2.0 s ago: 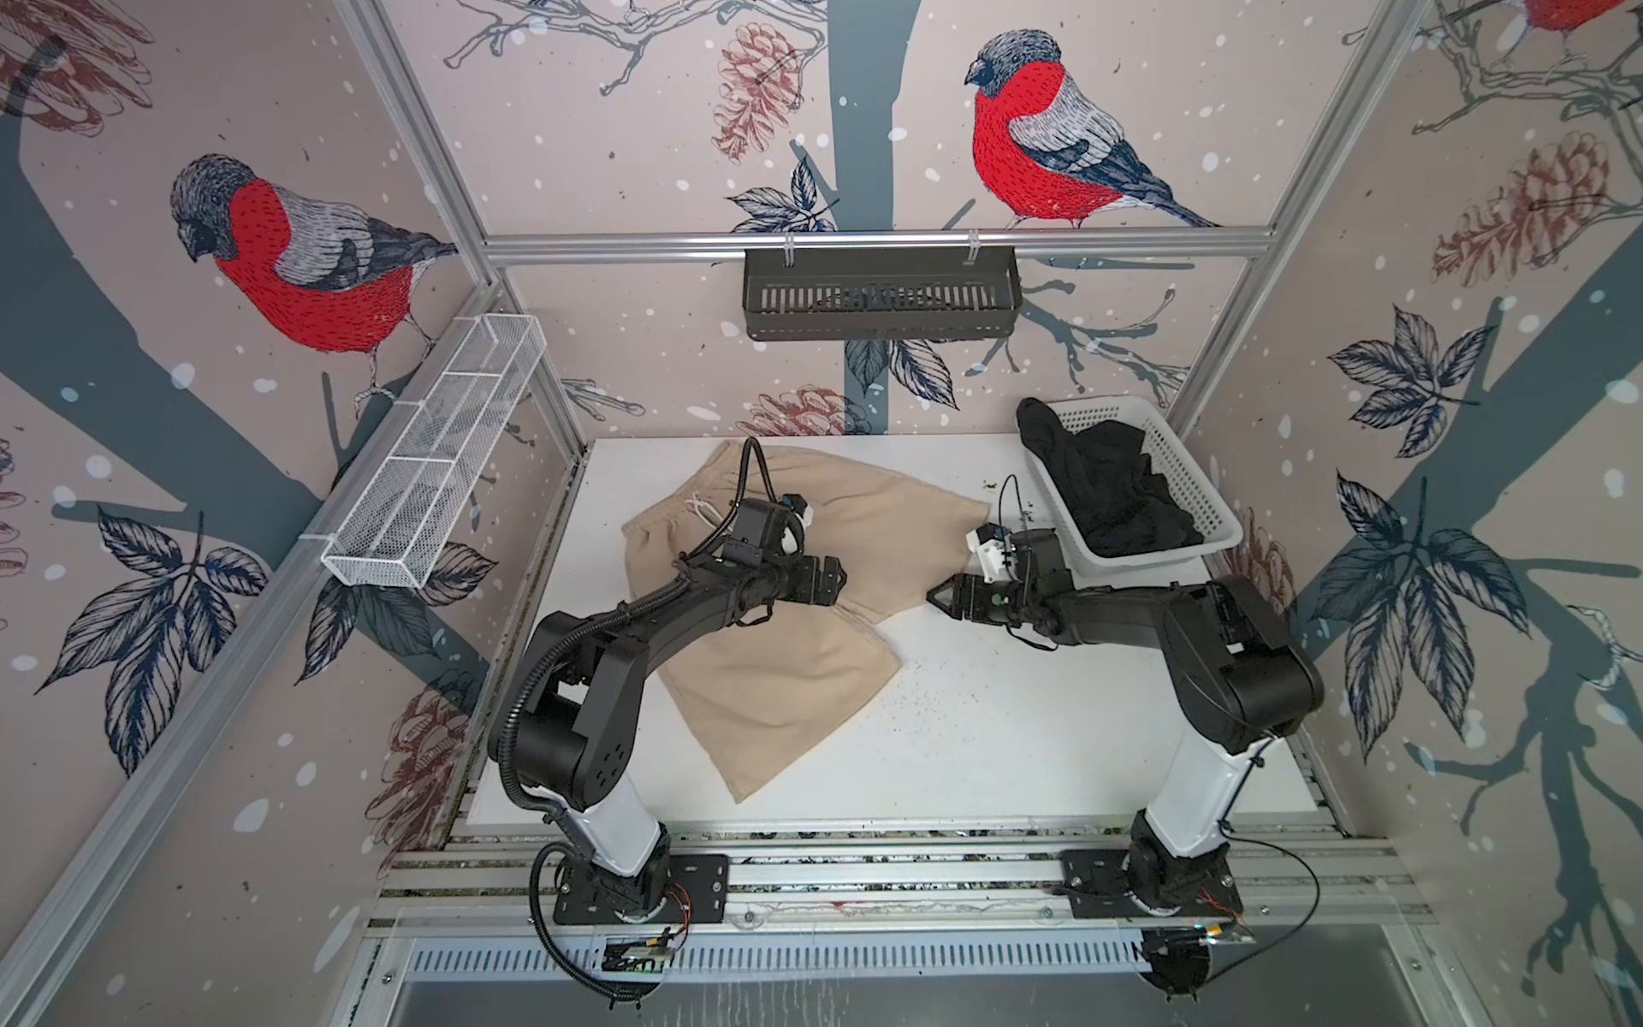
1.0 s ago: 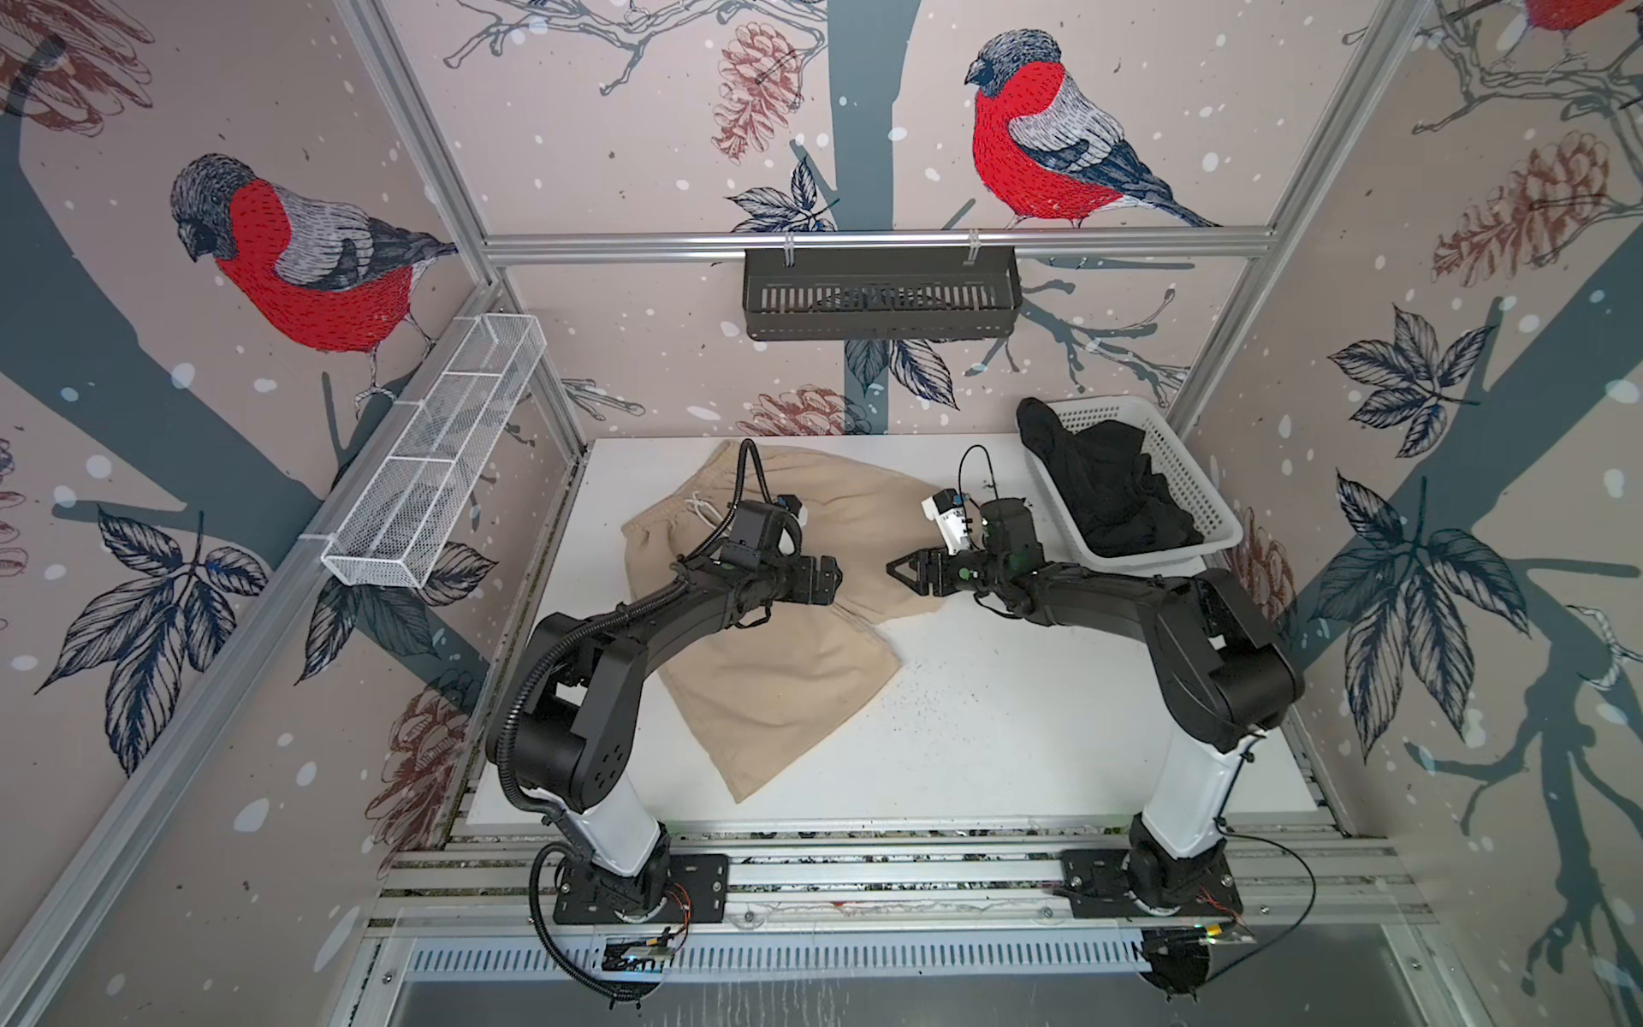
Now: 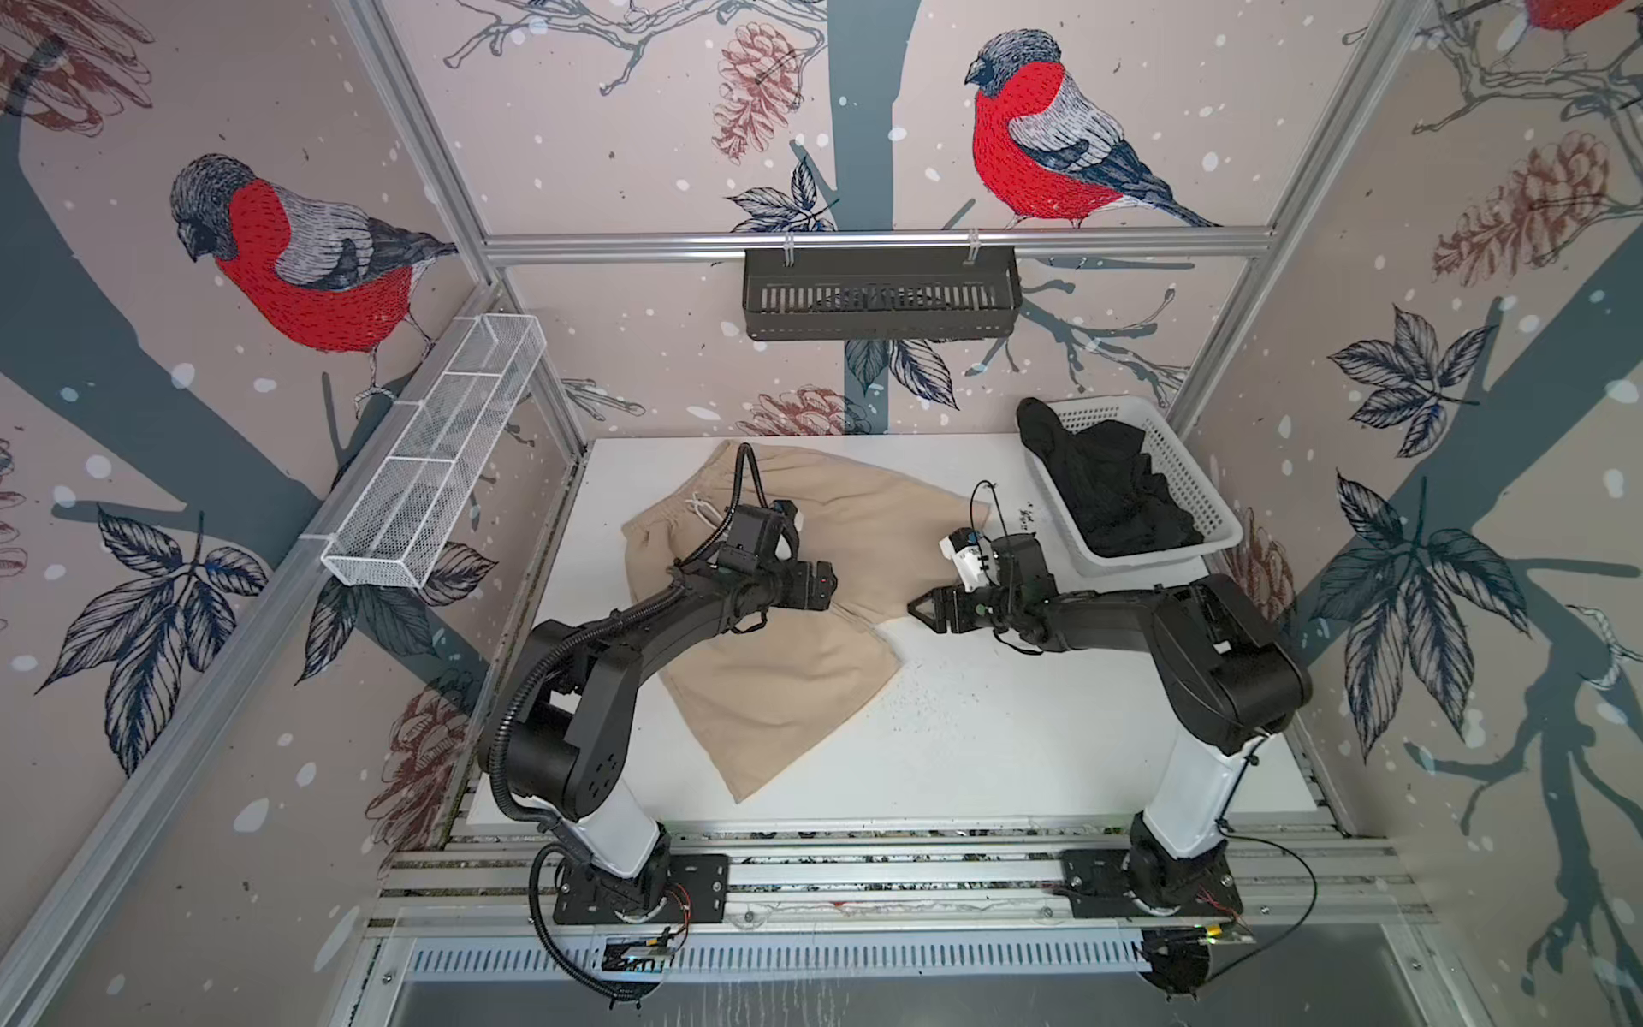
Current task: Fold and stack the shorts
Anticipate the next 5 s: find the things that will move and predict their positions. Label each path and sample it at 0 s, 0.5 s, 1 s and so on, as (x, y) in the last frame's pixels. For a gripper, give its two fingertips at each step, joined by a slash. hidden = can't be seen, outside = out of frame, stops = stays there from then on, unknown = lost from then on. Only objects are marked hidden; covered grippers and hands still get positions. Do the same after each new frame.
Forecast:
beige shorts: (783, 593) (782, 593) (780, 593) (783, 593) (786, 593) (819, 593) (829, 596) (826, 590) stops
robot's left gripper: (783, 578)/(835, 583) (782, 577)/(835, 581) (780, 572)/(834, 577) (779, 580)/(832, 583) (744, 600)/(801, 592) (724, 571)/(785, 563) (748, 509)/(801, 518) (753, 482)/(798, 488) (689, 519)/(737, 508) (673, 505)/(723, 486) (627, 608)/(681, 574)
robot's right gripper: (909, 610)/(937, 604) (875, 619)/(895, 607) (875, 561)/(890, 548) (915, 615)/(944, 609) (863, 668)/(900, 647) (942, 654)/(981, 636) (896, 658)/(935, 633) (860, 720)/(896, 691) (900, 667)/(942, 652) (928, 654)/(973, 644) (929, 778)/(975, 758)

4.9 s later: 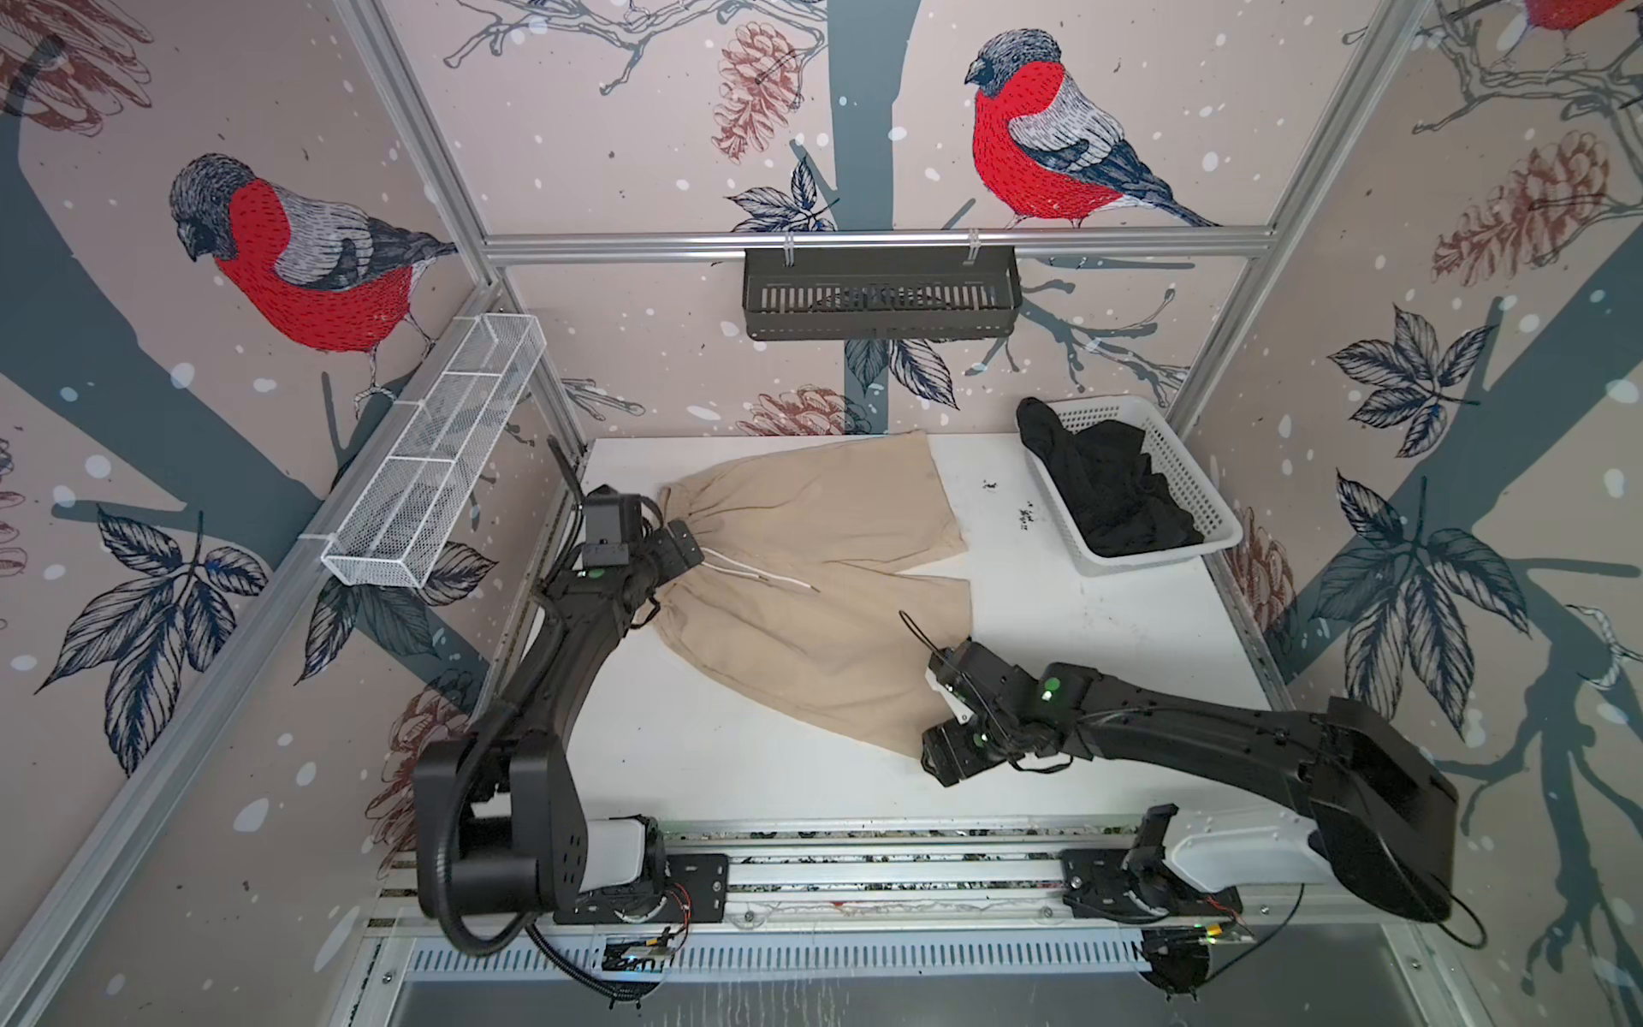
robot's left gripper: (637, 570)/(691, 539) (618, 644)/(669, 605) (636, 648)/(679, 607) (642, 630)/(672, 603) (641, 595)/(644, 593) (646, 608)/(648, 606) (647, 609)/(649, 607) (647, 591)/(650, 590) (646, 593)/(649, 591) (646, 616)/(649, 614) (647, 618)/(650, 617)
robot's right gripper: (926, 764)/(972, 744) (929, 760)/(957, 749) (946, 741)/(954, 738) (951, 725)/(957, 724) (969, 698)/(973, 697) (934, 747)/(972, 731) (941, 754)/(979, 741) (965, 721)/(967, 721) (1011, 606)/(1013, 605) (992, 487)/(994, 486) (1033, 517)/(1034, 516)

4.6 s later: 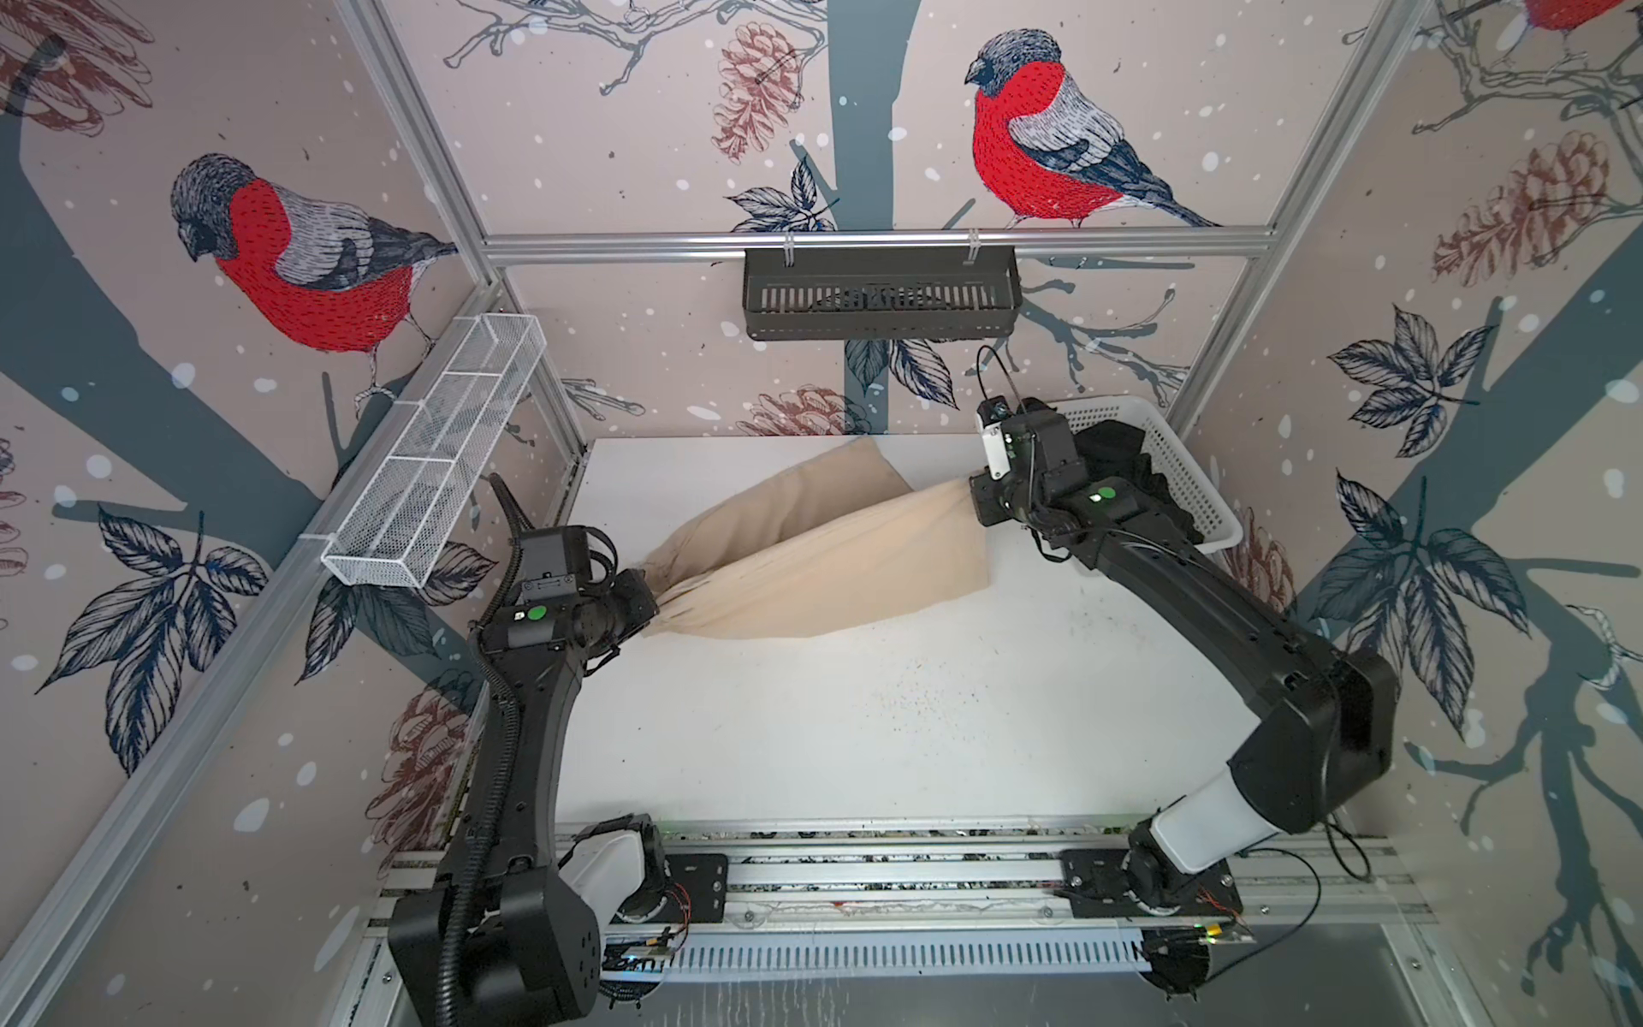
beige shorts: (832, 549) (830, 557) (828, 565) (827, 573) (825, 570) (824, 568) (811, 573) (799, 575) (786, 578) stops
robot's left gripper: (641, 606)/(644, 605) (647, 628)/(650, 626) (654, 652)/(657, 650) (645, 639)/(648, 638) (636, 616)/(639, 615) (639, 618)/(642, 617) (644, 614)/(647, 612) (635, 614)/(638, 612) (593, 614)/(649, 583) (584, 616)/(643, 582) (604, 610)/(661, 577)
robot's right gripper: (991, 477)/(992, 477) (1047, 525)/(1049, 524) (998, 488)/(1000, 487) (945, 457)/(946, 456) (962, 457)/(964, 456) (954, 446)/(955, 445) (931, 460)/(932, 459) (919, 467)/(922, 465) (910, 470)/(942, 454) (932, 564)/(971, 552) (936, 576)/(940, 575)

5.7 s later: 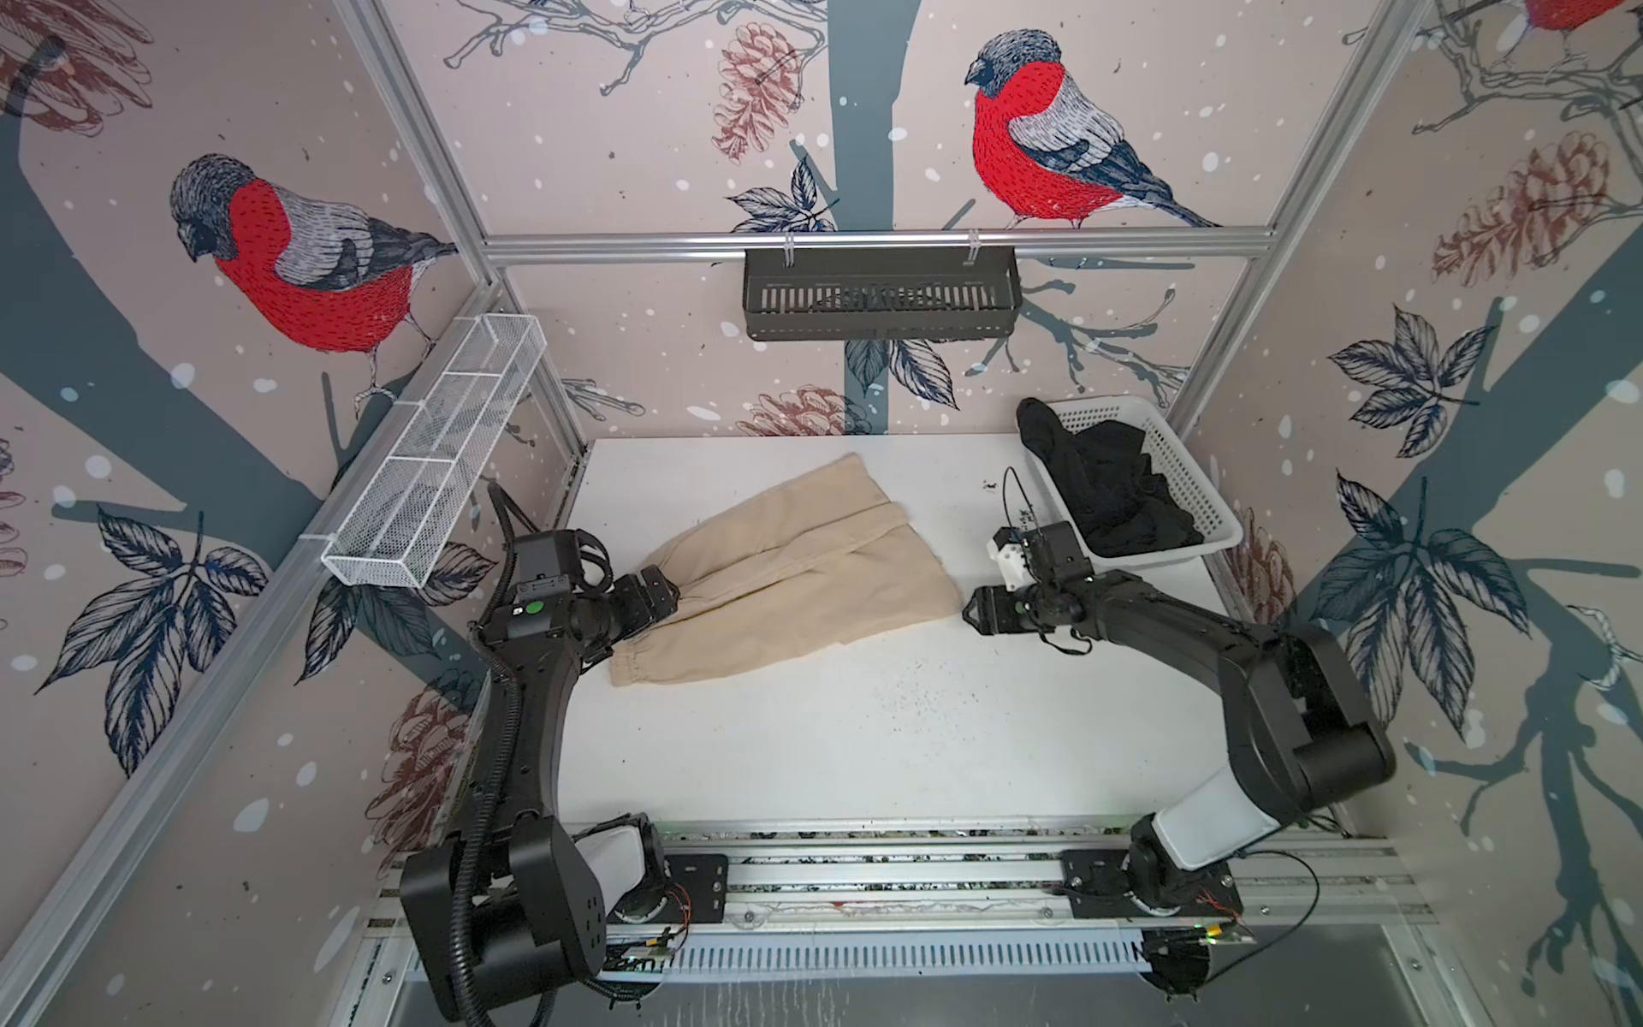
beige shorts: (786, 578) (787, 579) (796, 585) (834, 607) (850, 616) stops
robot's left gripper: (622, 624)/(676, 592) (620, 619)/(673, 586) (618, 618)/(672, 585) (639, 626)/(690, 595) (665, 611)/(711, 579) (668, 605)/(713, 573) (665, 597)/(709, 568) (678, 569)/(681, 568) (653, 583)/(701, 556) (688, 579)/(700, 573) (681, 564)/(684, 563)
robot's right gripper: (964, 616)/(999, 613) (918, 555)/(948, 549) (925, 569)/(926, 569) (983, 652)/(990, 653) (970, 627)/(1000, 632) (945, 597)/(975, 605) (948, 578)/(949, 578) (951, 550)/(952, 550) (955, 543)/(957, 543) (950, 538)/(951, 538) (966, 510)/(967, 510)

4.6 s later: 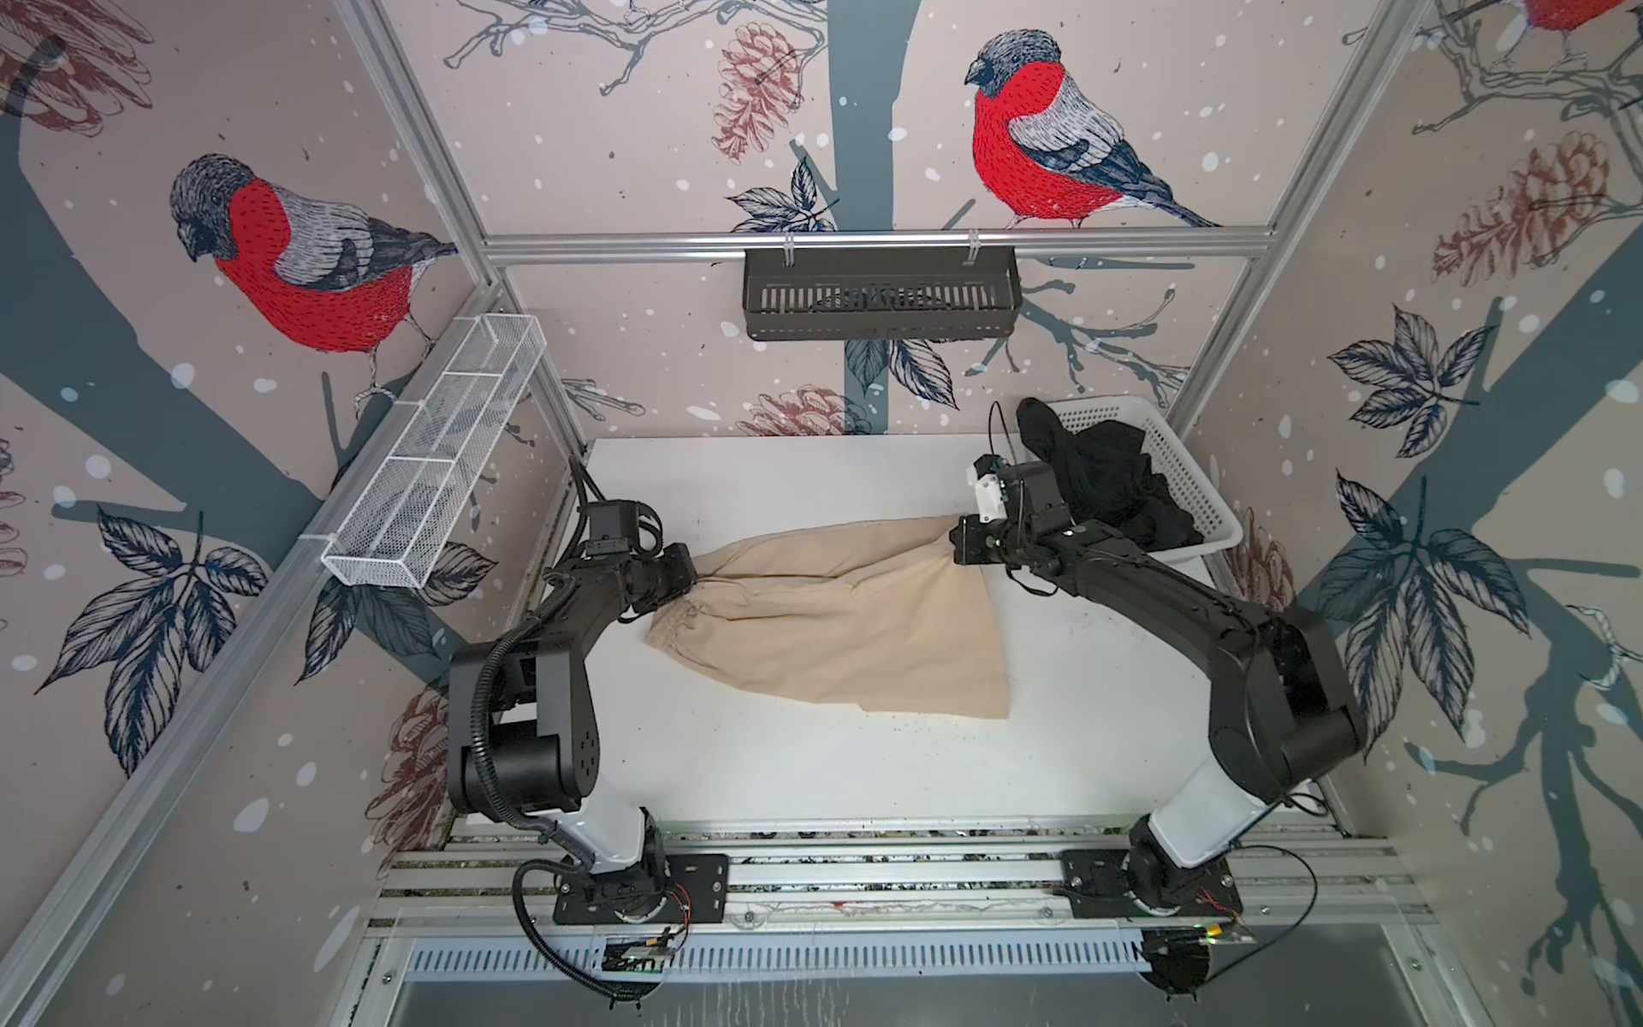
robot's left gripper: (693, 575)/(694, 575) (678, 564)/(681, 563) (666, 573)/(688, 561) (650, 549)/(700, 524) (728, 572)/(776, 559) (707, 570)/(754, 557) (705, 587)/(751, 571) (695, 536)/(747, 520) (671, 569)/(725, 549) (660, 577)/(714, 555) (652, 583)/(707, 561)
robot's right gripper: (951, 536)/(952, 536) (967, 505)/(968, 505) (957, 522)/(963, 522) (935, 512)/(975, 507) (917, 598)/(946, 594) (932, 646)/(965, 641) (966, 654)/(999, 656) (974, 614)/(1015, 615) (937, 534)/(973, 533) (936, 545)/(955, 543) (934, 519)/(936, 519)

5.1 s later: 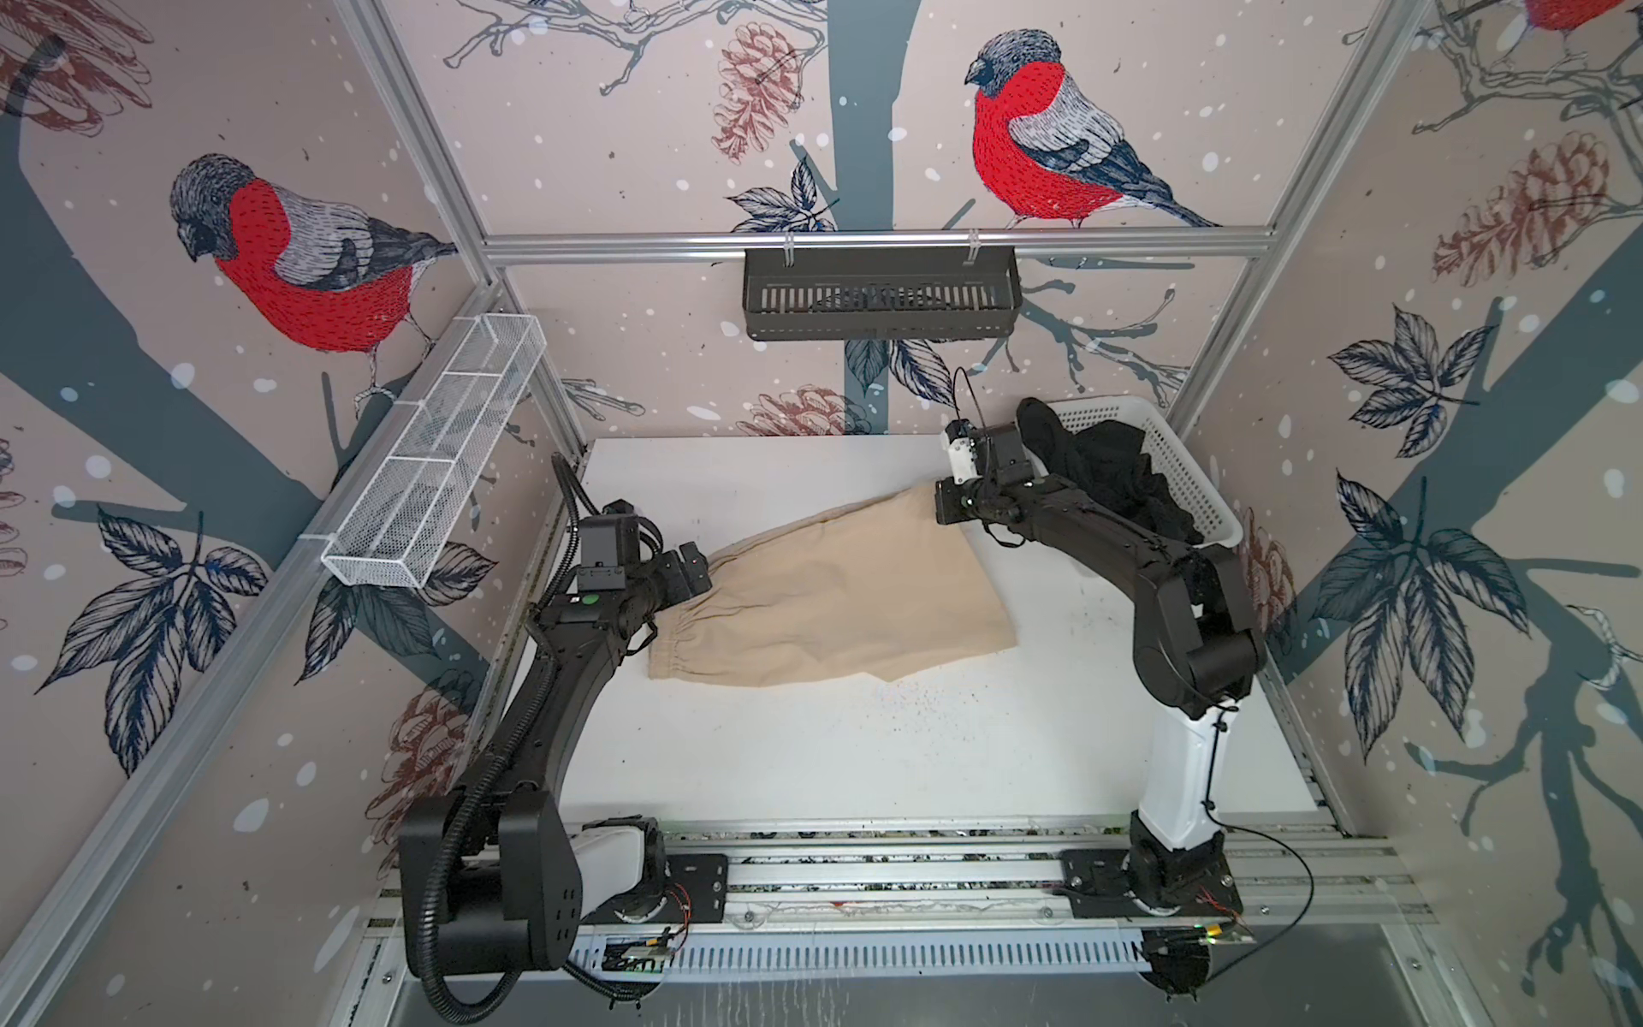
beige shorts: (845, 593) (846, 591) (847, 589) (853, 589) (868, 592) (877, 593) (882, 593) (886, 593) (888, 591) stops
robot's left gripper: (648, 584)/(704, 561) (641, 601)/(698, 577) (636, 595)/(694, 570) (640, 570)/(696, 545) (659, 568)/(713, 546) (627, 536)/(689, 518) (587, 559)/(647, 533) (573, 567)/(629, 536) (591, 587)/(643, 555) (648, 643)/(688, 606) (695, 639)/(730, 604)
robot's right gripper: (937, 497)/(938, 497) (933, 494)/(938, 493) (924, 488)/(962, 480) (906, 617)/(945, 605) (973, 618)/(1016, 617) (849, 614)/(895, 569) (747, 716)/(768, 648) (725, 696)/(734, 633) (742, 668)/(742, 666) stops

